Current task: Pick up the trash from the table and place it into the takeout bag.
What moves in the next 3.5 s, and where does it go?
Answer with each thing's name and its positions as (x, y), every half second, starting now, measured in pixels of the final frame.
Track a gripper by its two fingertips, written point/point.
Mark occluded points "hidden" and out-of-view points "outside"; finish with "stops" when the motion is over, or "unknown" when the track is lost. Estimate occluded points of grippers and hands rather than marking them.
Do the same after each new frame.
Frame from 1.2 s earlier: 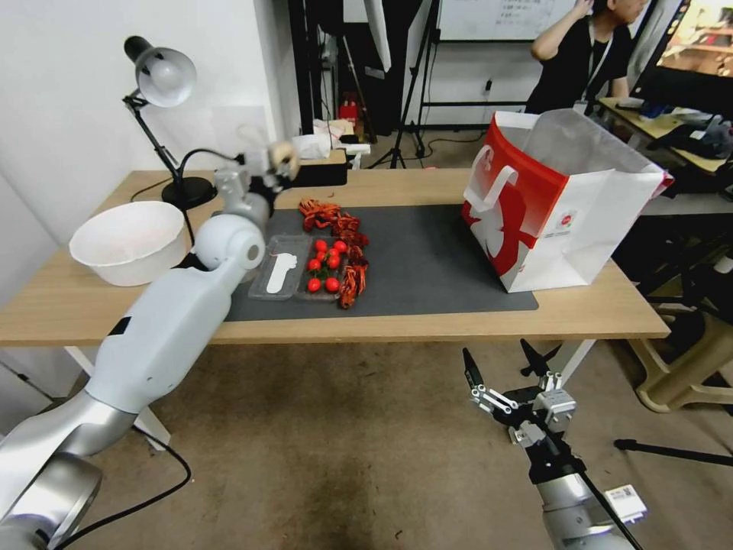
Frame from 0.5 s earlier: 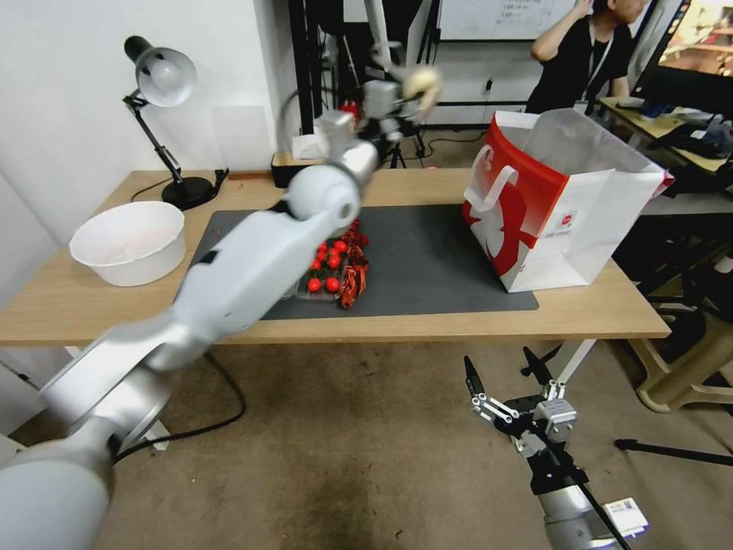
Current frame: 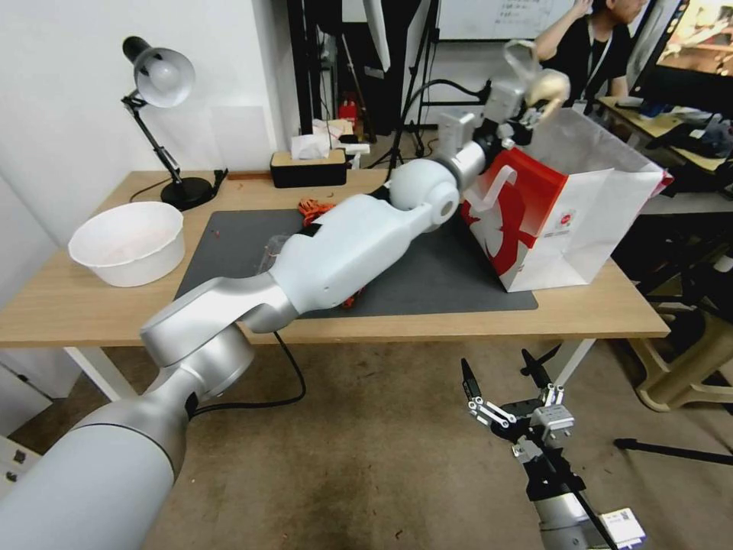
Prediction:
beige food scrap in clear plastic bag: (545, 86) (563, 106) hidden hidden hidden hidden hidden hidden
robot's left gripper: (549, 91)/(553, 93) (559, 109)/(575, 116) (546, 107)/(586, 125) (533, 105)/(587, 129) (482, 107)/(535, 128) (317, 169)/(366, 184) (197, 274)/(255, 278) (153, 331)/(219, 326)
robot's right gripper: (524, 349)/(466, 359) (523, 350)/(465, 360) (521, 350)/(463, 360) (520, 350)/(462, 359) (522, 349)/(464, 358) (521, 350)/(463, 361) (510, 346)/(452, 358) (518, 332)/(463, 338)

